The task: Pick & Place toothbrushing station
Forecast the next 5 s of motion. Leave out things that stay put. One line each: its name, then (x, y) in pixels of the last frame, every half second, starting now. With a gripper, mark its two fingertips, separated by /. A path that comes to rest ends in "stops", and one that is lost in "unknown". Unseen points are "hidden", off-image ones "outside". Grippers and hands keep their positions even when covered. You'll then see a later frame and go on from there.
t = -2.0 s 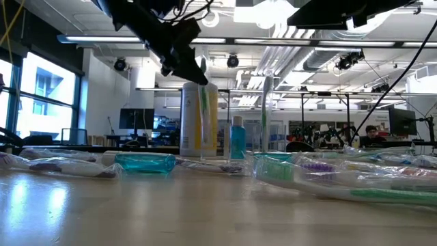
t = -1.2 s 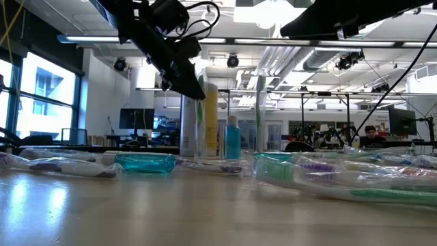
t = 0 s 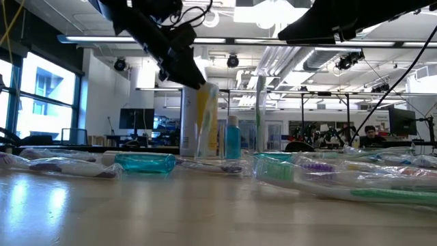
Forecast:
robot's left gripper: (199, 87)/(204, 83) (195, 75)/(200, 70) (188, 58)/(192, 52) (161, 65)/(164, 58) (147, 67)/(148, 60) (128, 81)/(128, 79) (126, 92)/(125, 89) (127, 99)/(124, 96) stops
robot's right gripper: (279, 38)/(287, 42) (280, 39)/(287, 42) (281, 44)/(288, 47) (294, 57)/(289, 64) (317, 79)/(303, 87) (321, 81)/(306, 92) (286, 93)/(283, 103) (301, 132)/(304, 132) (292, 168)/(297, 161) (298, 175)/(300, 169) (300, 172)/(301, 169)

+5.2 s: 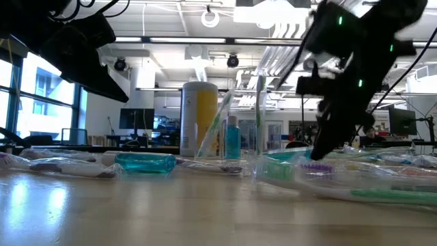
small blue mouthwash bottle: (295, 155) (272, 123) (249, 90) (234, 73) (232, 79) (241, 92) (242, 82) hidden hidden (182, 1) (184, 2)
robot's left gripper: (128, 98)/(125, 95) (128, 98)/(125, 94) (128, 98)/(125, 94) (125, 101)/(121, 98) (124, 101)/(119, 98) (124, 101)/(118, 97) (123, 101)/(117, 97) (127, 97)/(120, 89) outside outside (185, 20)/outside
robot's right gripper: (314, 156)/(314, 154) (300, 63)/(300, 65) (269, 49)/(269, 49) (250, 73)/(250, 73) (252, 75)/(252, 74) (262, 88)/(262, 86) (261, 85)/(262, 84) (260, 37)/(258, 35) outside outside (215, 12)/(211, 3)

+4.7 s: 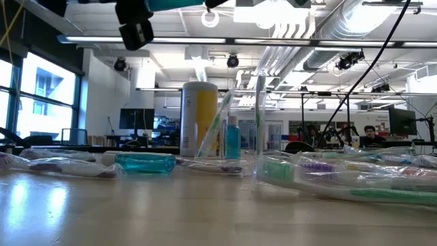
small blue mouthwash bottle: (182, 1) (185, 2) (185, 5) (187, 11) (190, 17) (194, 21) (196, 23) (195, 25) stops
robot's left gripper: outside (188, 16)/outside (185, 8)/outside (190, 20)/(188, 10) (190, 27)/(187, 19) (197, 35)/(196, 29) (197, 36)/(195, 30) (196, 37)/(194, 32) (195, 39)/(194, 34) stops
robot's right gripper: (213, 6)/outside (217, 14)/(213, 6) (221, 14)/(218, 6) (296, 10)/(297, 7) outside (316, 16)/(323, 17) (275, 62)/(280, 67) (251, 35)/(254, 41) outside outside outside/(242, 16)

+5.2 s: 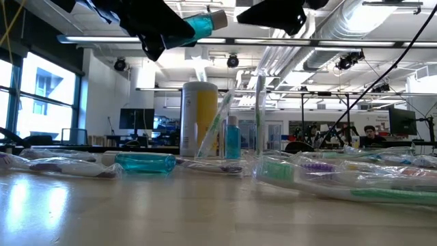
small blue mouthwash bottle: (195, 29) (199, 24) (205, 21) (212, 25) (212, 28) (215, 36) (229, 44) (251, 41) (260, 50) (254, 81) (250, 103)
robot's left gripper: (195, 40)/(193, 35) (198, 37)/(197, 32) (206, 35)/(206, 30) (214, 35)/(214, 30) (213, 37)/(213, 32) (215, 37)/(214, 26) (210, 52)/(208, 36) (186, 88)/(183, 78) (183, 92)/(179, 83) (176, 98)/(172, 92) (176, 99)/(171, 92)
robot's right gripper: outside/(238, 23) outside/(221, 26) outside/(217, 21) outside/(217, 21) (216, 13)/(216, 21) (221, 24)/(221, 31) (230, 44)/(230, 49) (254, 31)/(256, 35) (259, 44)/(263, 45) (252, 81)/(256, 81) (250, 97)/(254, 96)

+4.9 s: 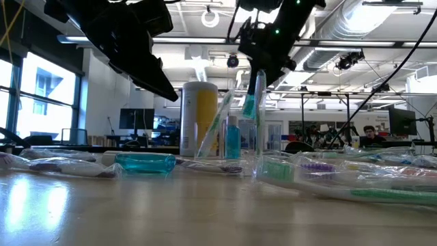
small blue mouthwash bottle: (251, 102) (249, 110) (249, 112) (246, 127) (243, 139) stops
robot's left gripper: (176, 99)/(171, 92) (176, 99)/(171, 92) (176, 99)/(171, 92) (175, 100)/(171, 93) (172, 103)/(168, 96) (166, 108)/(162, 100) (167, 106)/(162, 99) (160, 112)/(155, 106) (159, 113)/(153, 107) (152, 117)/(145, 107) (134, 126)/(132, 116)
robot's right gripper: (250, 94)/(253, 94) (247, 103)/(251, 102) (246, 104)/(250, 104) (240, 100)/(248, 100) (254, 59)/(258, 58) (339, 65)/(340, 65) (332, 64)/(334, 63) (352, 62)/(354, 61) (344, 63)/(348, 63) (323, 62)/(327, 64) (317, 75)/(321, 77)

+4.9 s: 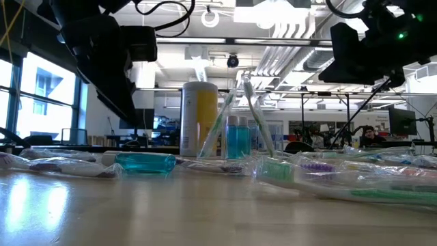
wrapped purple and white toothbrush: (58, 156) (58, 156) (58, 156) (58, 156) (58, 156) (58, 156) (58, 156) (56, 155) (59, 156) (98, 118) (122, 39)
robot's left gripper: (136, 126)/(132, 116) (112, 137)/(111, 129) (94, 142)/(89, 138) (67, 128)/(58, 134) (73, 131)/(65, 135) (67, 146)/(58, 149) (56, 162)/(45, 167) (52, 164)/(46, 167) (60, 166)/(60, 167) (97, 127)/(97, 127) (137, 27)/(137, 27)
robot's right gripper: (319, 76)/(323, 78) (315, 73)/(319, 74) (311, 88)/(315, 89) (310, 89)/(314, 90) (310, 87)/(314, 88) (310, 89)/(314, 90) (310, 87)/(314, 88) (310, 87)/(314, 88) (310, 87)/(313, 88) (303, 90)/(307, 91) (270, 35)/(269, 39)

